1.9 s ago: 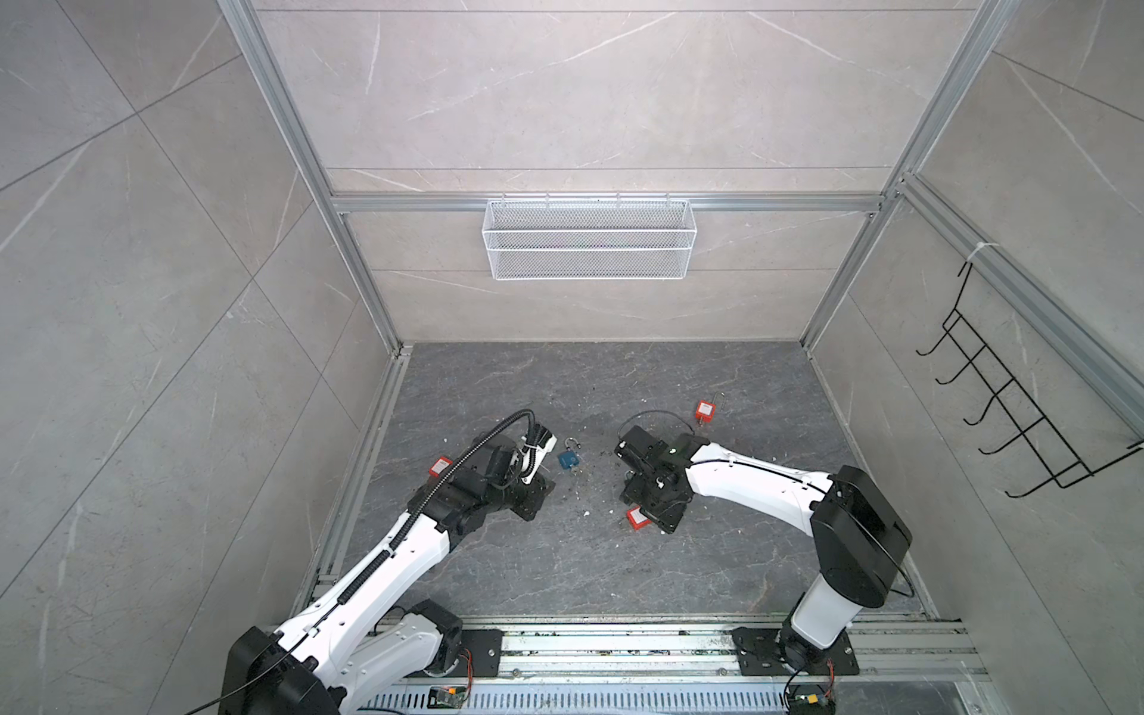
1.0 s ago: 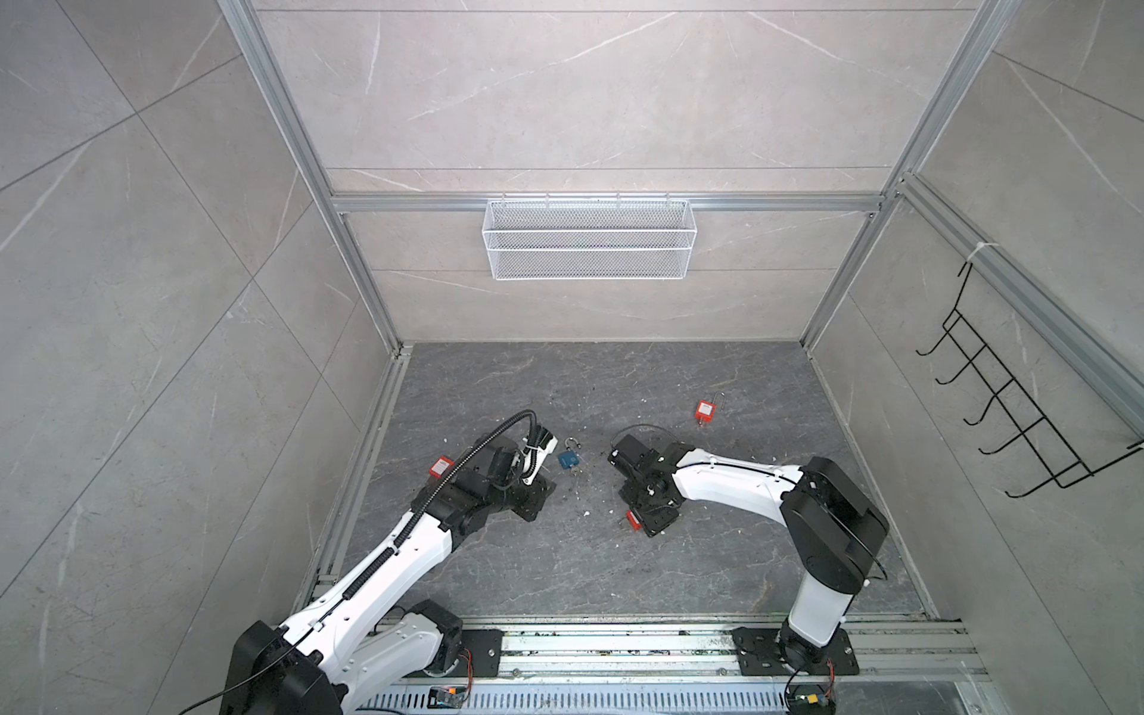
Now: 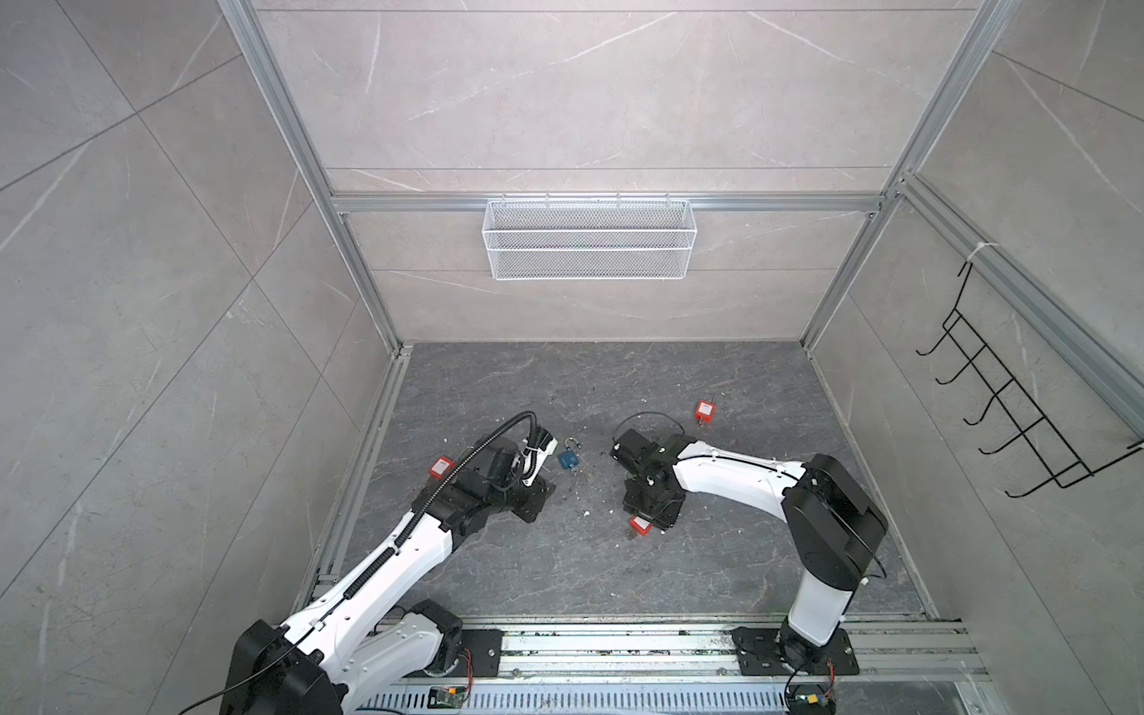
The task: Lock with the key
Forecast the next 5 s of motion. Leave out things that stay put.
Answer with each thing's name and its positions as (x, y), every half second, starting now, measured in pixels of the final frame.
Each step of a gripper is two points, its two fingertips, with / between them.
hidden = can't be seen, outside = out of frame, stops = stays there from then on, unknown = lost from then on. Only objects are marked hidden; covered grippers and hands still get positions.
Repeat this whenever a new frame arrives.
red padlock: (642, 524) (645, 527) (647, 529) (647, 529) (649, 529) hidden (626, 495) hidden hidden hidden (613, 493)
robot's left gripper: (544, 481)/(554, 488) (545, 482)/(554, 488) (546, 484)/(556, 490) (547, 483)/(557, 489) (548, 484)/(557, 490) (560, 483)/(568, 492) (570, 470)/(580, 483) (575, 469)/(585, 481) (583, 478)/(584, 480) (586, 481)/(586, 482) (588, 492)/(588, 493)
robot's right gripper: (636, 514)/(655, 523) (635, 520)/(655, 523) (638, 525)/(663, 523) (638, 522)/(661, 525) (640, 528)/(658, 530) (634, 507)/(649, 498) (629, 503)/(637, 484) (615, 504)/(621, 483) (612, 496)/(617, 476) (613, 500)/(621, 466) (641, 517)/(645, 483)

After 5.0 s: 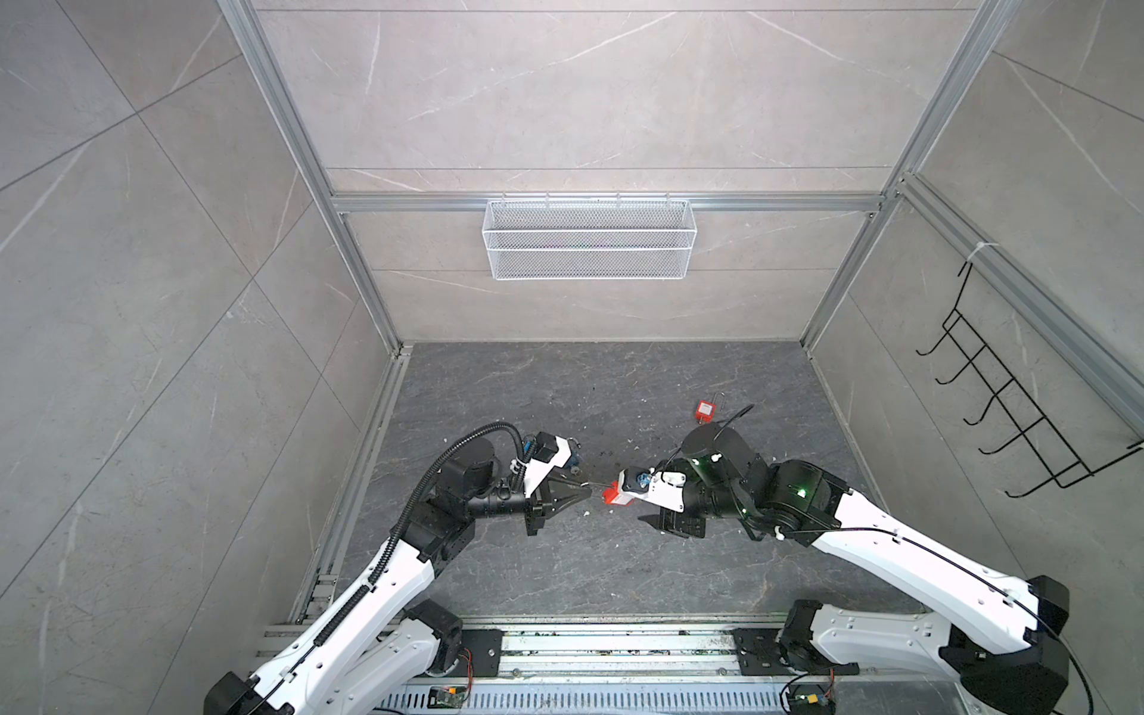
red padlock: (613, 493) (618, 506) (622, 513) (624, 517) (626, 518) (630, 517) (633, 517) (631, 521) (628, 510) stops
robot's left gripper: (588, 492)/(588, 493) (593, 503)/(593, 503) (594, 510)/(594, 511) (595, 505)/(596, 514) (598, 516)/(598, 517) (604, 515)/(604, 516) (609, 521)/(609, 522) (614, 524)/(614, 525) (606, 511)/(606, 512) stops
robot's right gripper: (641, 517)/(645, 483) (627, 520)/(627, 500) (629, 524)/(629, 512) (634, 529)/(633, 517) (636, 530)/(635, 519) (640, 524)/(639, 512) (643, 530)/(642, 518) (639, 532)/(638, 520) (636, 523)/(635, 497) (665, 525)/(666, 497) (650, 523)/(652, 499)

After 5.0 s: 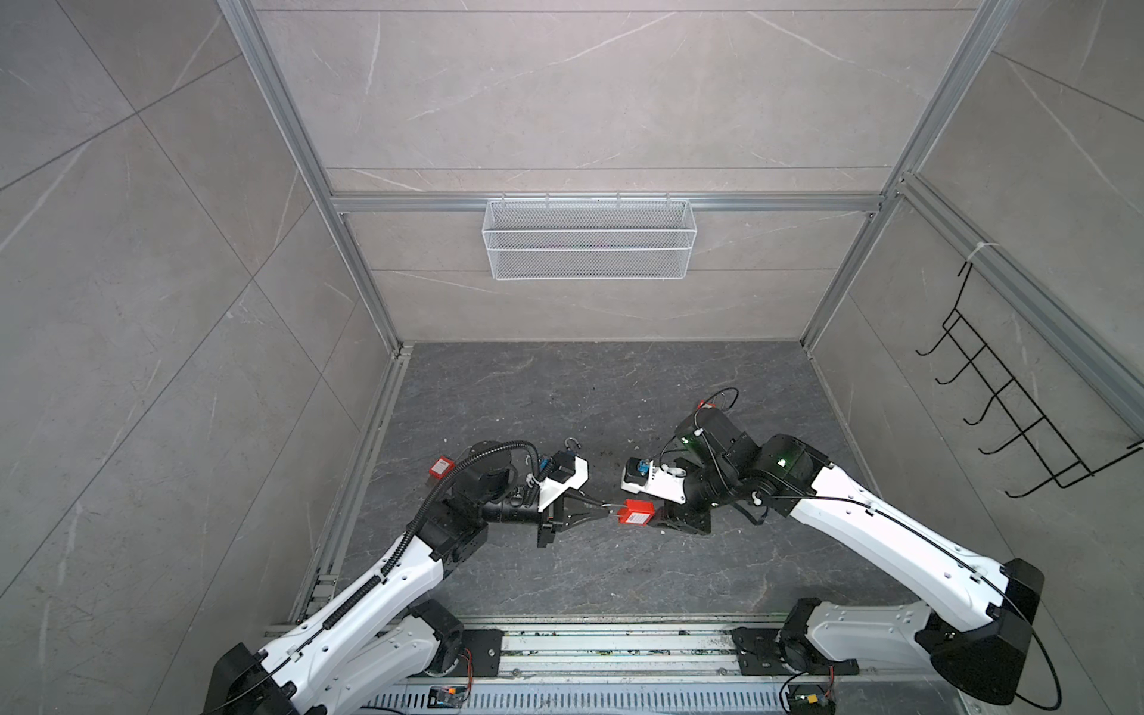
red padlock: (635, 511) (635, 513) (635, 518) (633, 524) (623, 516) (602, 506) (595, 498) stops
robot's left gripper: (606, 513)/(606, 514) (605, 513)/(605, 514) (606, 515)/(606, 516) (605, 519)/(605, 519) (600, 513)/(600, 514) (590, 498)/(590, 498) (594, 484)/(594, 485) (596, 484)/(596, 485) (599, 468)/(600, 471) (597, 450)/(599, 458) (562, 416)/(570, 424)
robot's right gripper: (650, 523)/(652, 499) (667, 530)/(667, 507) (658, 530)/(656, 519) (657, 529)/(657, 529) (682, 524)/(682, 524) (686, 486)/(687, 485) (686, 492)/(686, 492) (674, 497)/(674, 496) (664, 504)/(665, 504) (656, 506)/(656, 506) (623, 487)/(623, 487)

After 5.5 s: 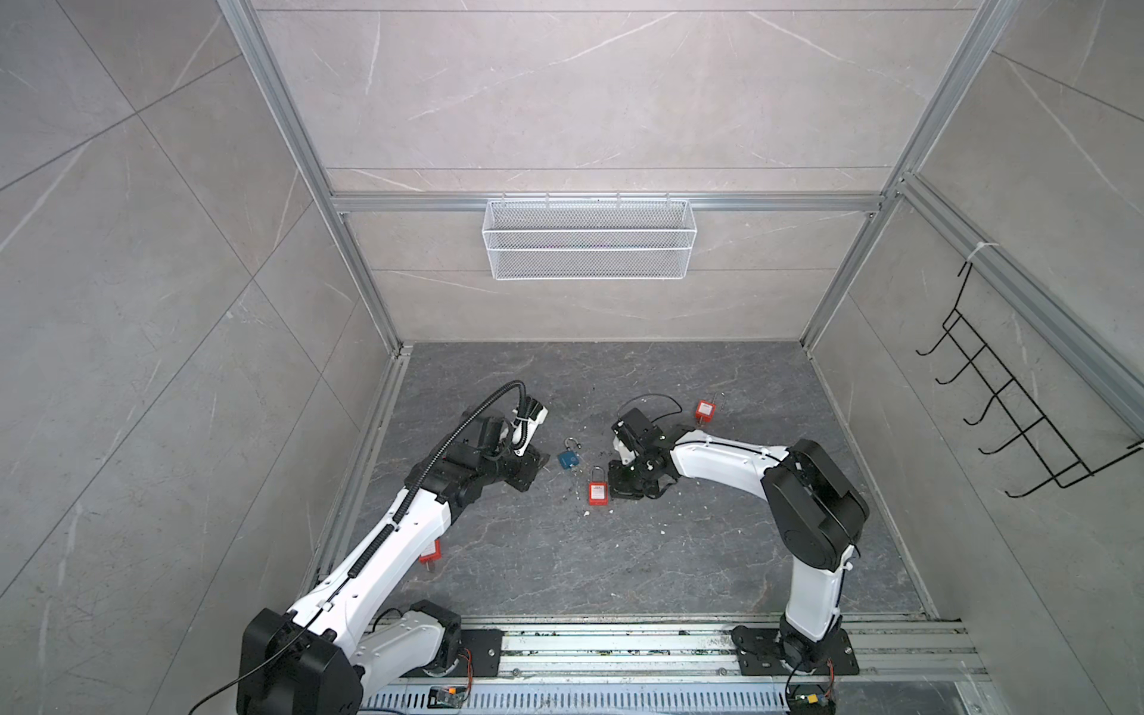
red padlock: (704, 411) (704, 411) hidden (704, 411) (704, 411) (701, 410) (699, 409) (696, 408) (664, 433) (639, 482) (629, 500)
robot's left gripper: (534, 448)/(547, 456) (531, 454)/(546, 462) (539, 456)/(555, 464) (568, 442)/(583, 451) (571, 442)/(586, 451) (576, 437)/(590, 446) (578, 443)/(591, 452) (572, 434)/(586, 444) (559, 433)/(573, 449) (580, 453)/(588, 480) (594, 478)/(596, 498)
robot's right gripper: (613, 495)/(614, 495) (613, 492)/(625, 492) (656, 428)/(690, 434) (684, 402)/(712, 415) (691, 400)/(717, 414) (691, 405)/(711, 414) (694, 407)/(708, 413) (686, 406)/(701, 407) (659, 451)/(668, 437) (644, 502)/(646, 482) (638, 515)/(638, 493)

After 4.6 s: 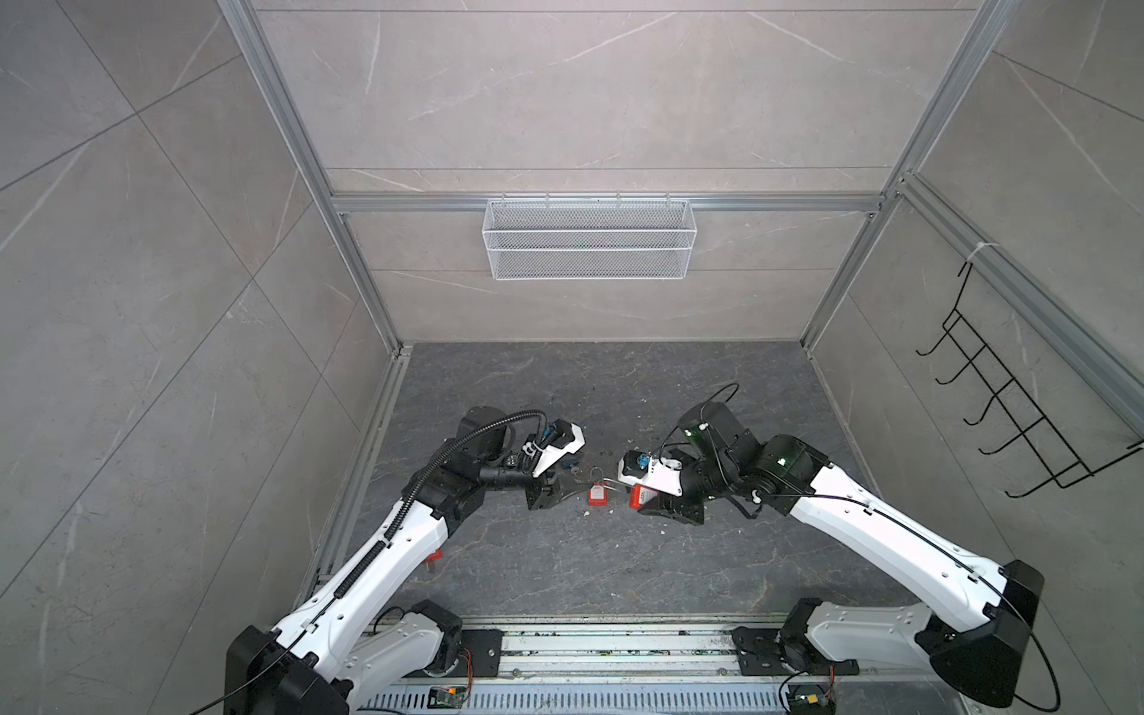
red padlock: (633, 495) (627, 502) (627, 508) (633, 512) (635, 517) (637, 521) (641, 524) (644, 519) (647, 516) stops
robot's left gripper: (583, 458)/(590, 485) (596, 484)/(597, 499) (601, 501)/(601, 501) (599, 514)/(599, 515) (602, 518)/(602, 518) (607, 524)/(607, 524) (618, 529)/(618, 530) (619, 521)/(619, 521) stops
robot's right gripper: (641, 510)/(642, 488) (637, 517)/(637, 495) (636, 519)/(635, 497) (642, 522)/(640, 488) (647, 526)/(645, 512) (649, 530)/(647, 518) (651, 532)/(648, 520) (651, 530)/(646, 495) (677, 530)/(675, 500) (666, 524)/(666, 499) (676, 525)/(676, 494)

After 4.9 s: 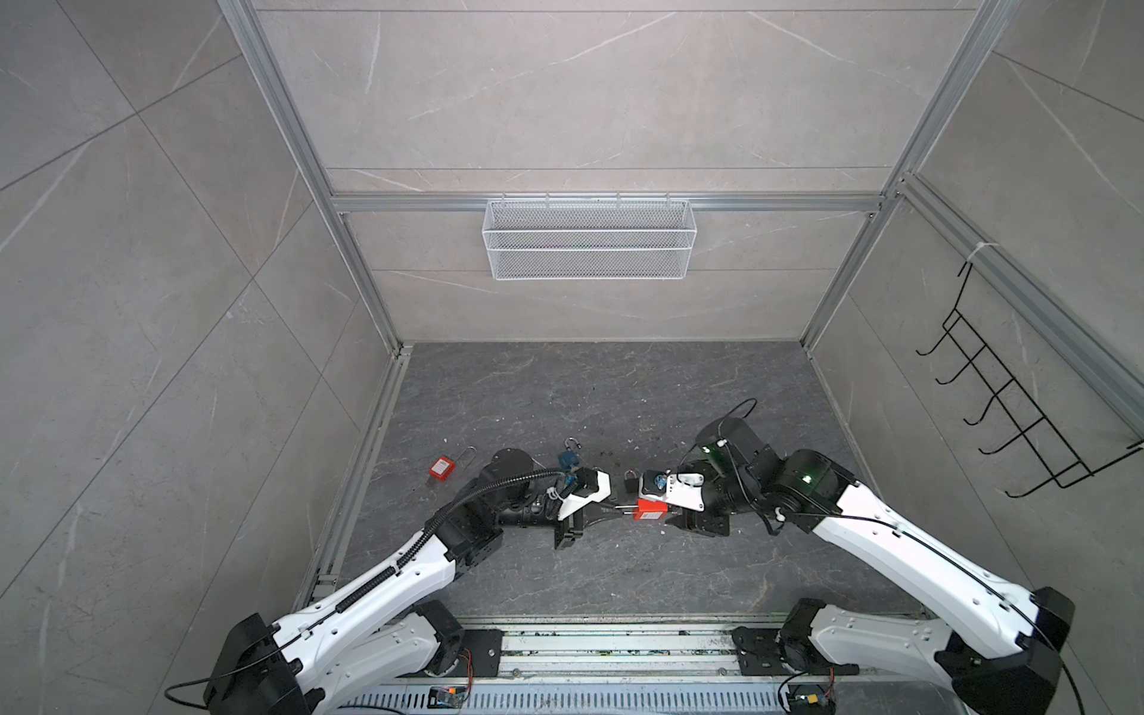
red padlock: (647, 509) (646, 512) (646, 515) (644, 518) (643, 518) (643, 520) (635, 523) (600, 519) (572, 514) (560, 511) (551, 508)
robot's left gripper: (620, 513)/(620, 513) (620, 514)/(620, 514) (619, 516)/(619, 517) (617, 521)/(617, 521) (616, 522)/(616, 522) (616, 521)/(616, 522) (612, 522)/(612, 522) (583, 504)/(583, 505) (549, 518)/(549, 519) (552, 503)/(552, 503) (554, 485)/(554, 492)
robot's right gripper: (668, 522)/(669, 490) (676, 525)/(674, 499) (673, 520)/(672, 510) (669, 521)/(667, 511) (666, 525)/(664, 513) (665, 524)/(665, 523) (688, 520)/(688, 519) (684, 503)/(684, 503) (667, 507)/(667, 506) (664, 516)/(665, 515) (652, 514)/(652, 514)

